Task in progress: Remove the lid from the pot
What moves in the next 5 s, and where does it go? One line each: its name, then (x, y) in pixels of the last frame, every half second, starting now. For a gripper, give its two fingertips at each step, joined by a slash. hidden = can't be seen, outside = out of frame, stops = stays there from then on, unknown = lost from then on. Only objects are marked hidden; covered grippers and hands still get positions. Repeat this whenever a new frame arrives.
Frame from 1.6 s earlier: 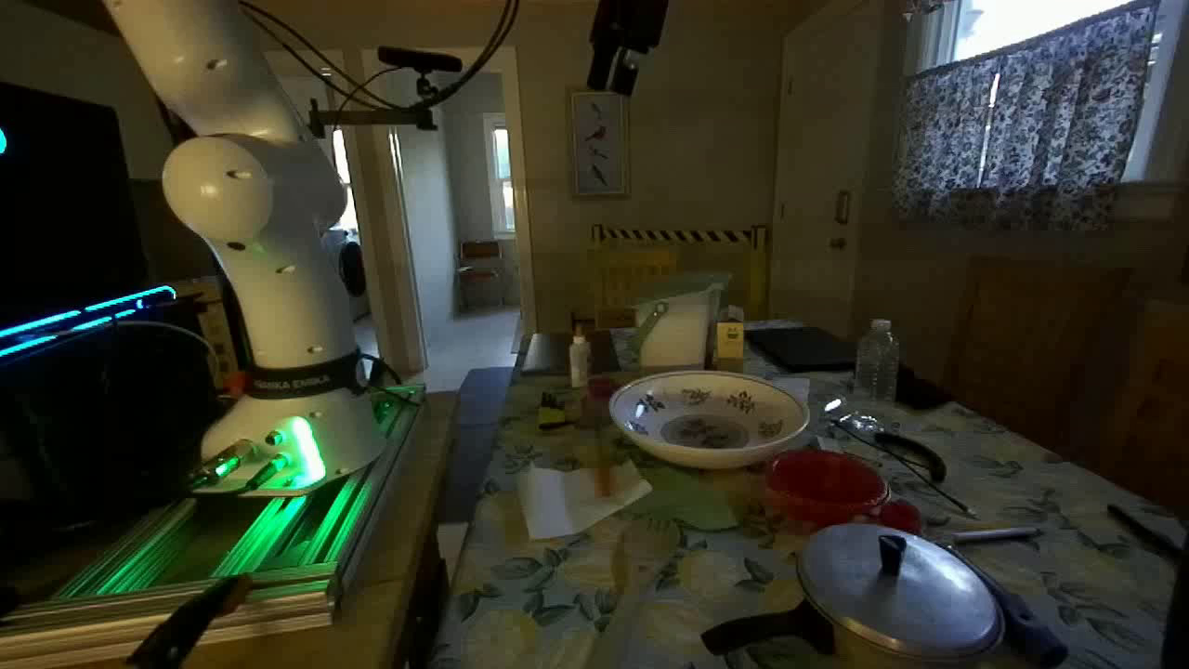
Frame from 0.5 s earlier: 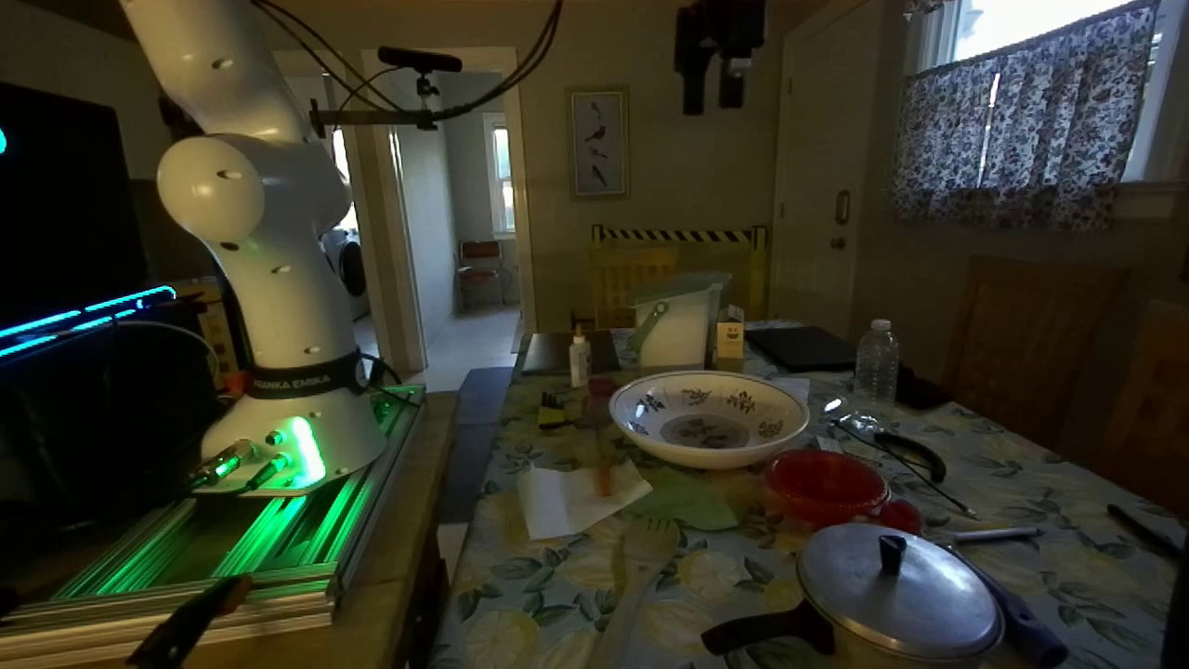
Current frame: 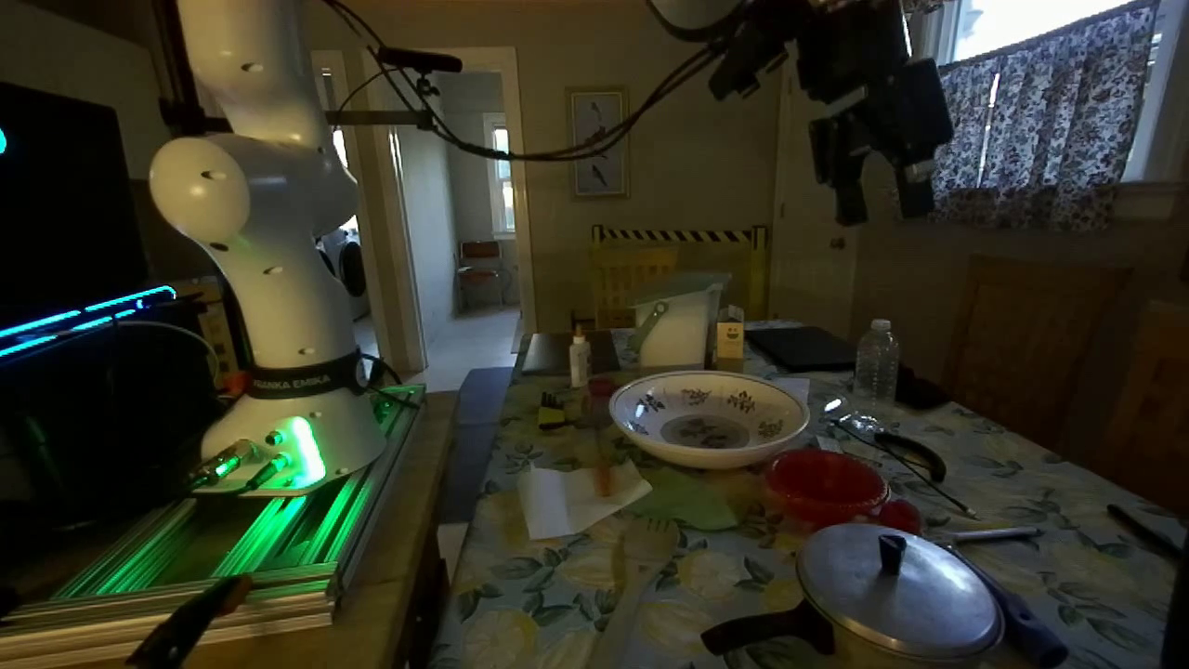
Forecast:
gripper: (922, 215)/(862, 225) (920, 352)/(872, 335) (897, 411)/(856, 380) (898, 424)/(856, 389) (895, 506)/(857, 448) (903, 545)/(864, 482) (919, 566)/(879, 503) (920, 575)/(883, 517) (913, 577)/(881, 524) (909, 577)/(879, 527) (896, 572)/(876, 538)

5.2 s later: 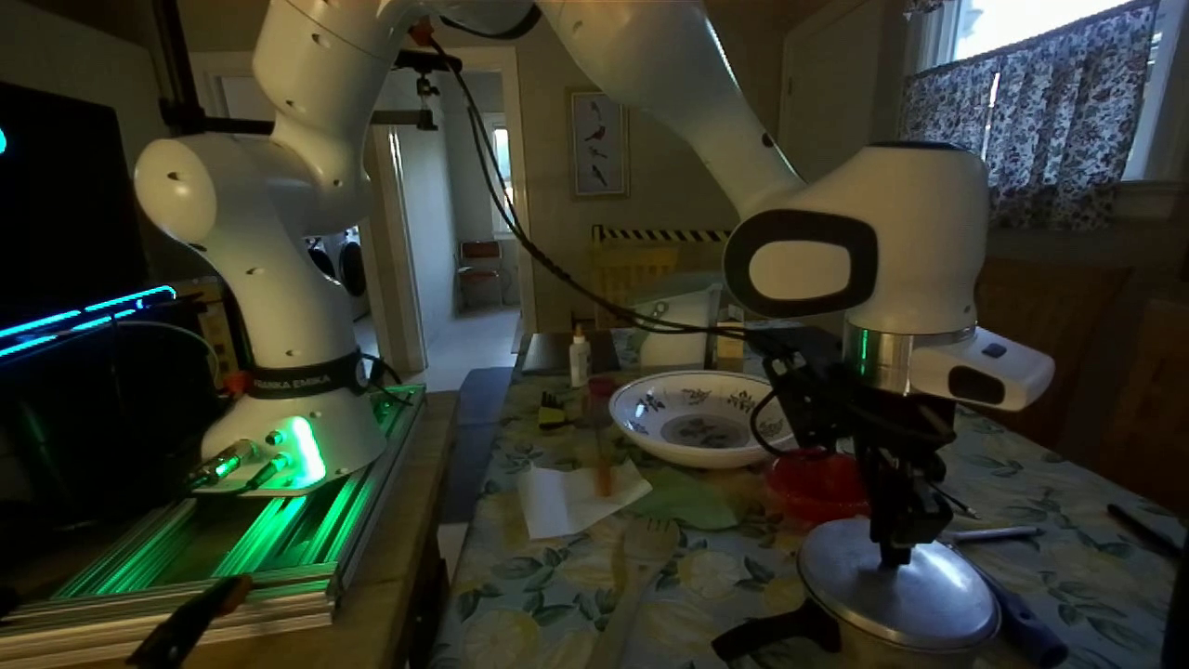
silver pot lid with black knob: (899, 584) (901, 524) (902, 464) (917, 435) (939, 427) (972, 441) (1017, 483) (1063, 516) (1079, 543) (1082, 564) (1082, 572)
gripper: (894, 563)/(883, 544) (923, 539)/(910, 522) (908, 449)/(894, 437) (915, 398)/(899, 390) (954, 400)/(935, 392) (959, 413)/(940, 404) (1009, 465)/(990, 454) (1063, 495)/(1043, 483) (1078, 524)/(1058, 510) (1078, 544)/(1059, 529) (1104, 537)/(1052, 501)

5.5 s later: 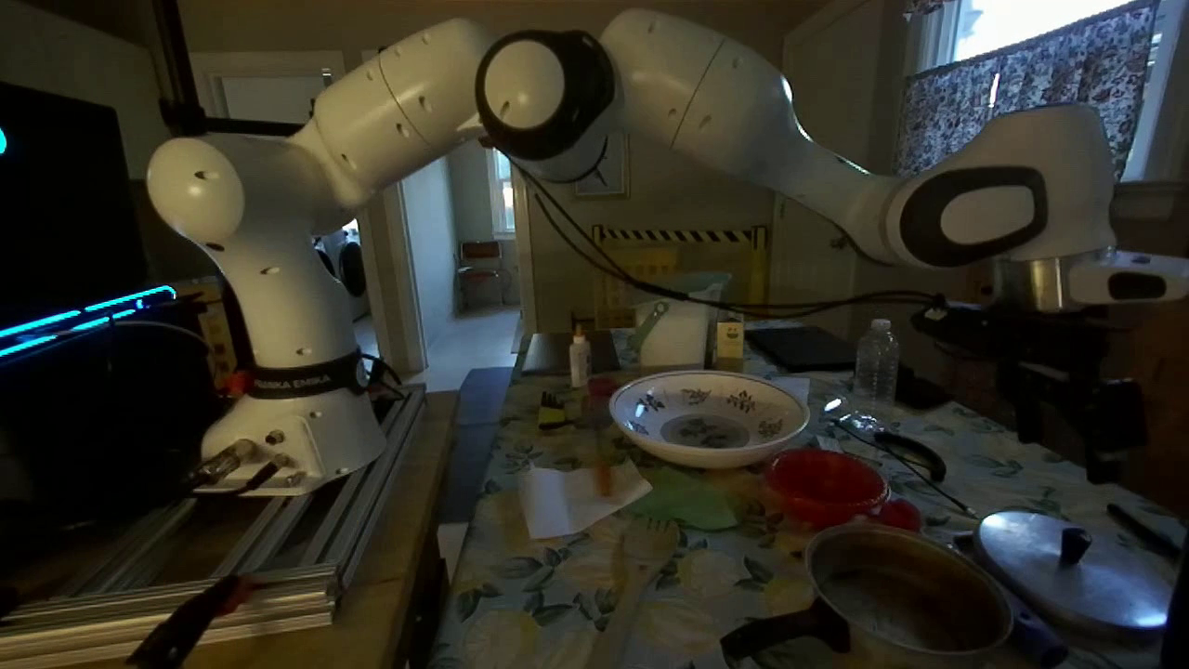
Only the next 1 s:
gripper: (1103, 482)/(1035, 445) (1028, 428)/(978, 403) (930, 416)/(898, 388)

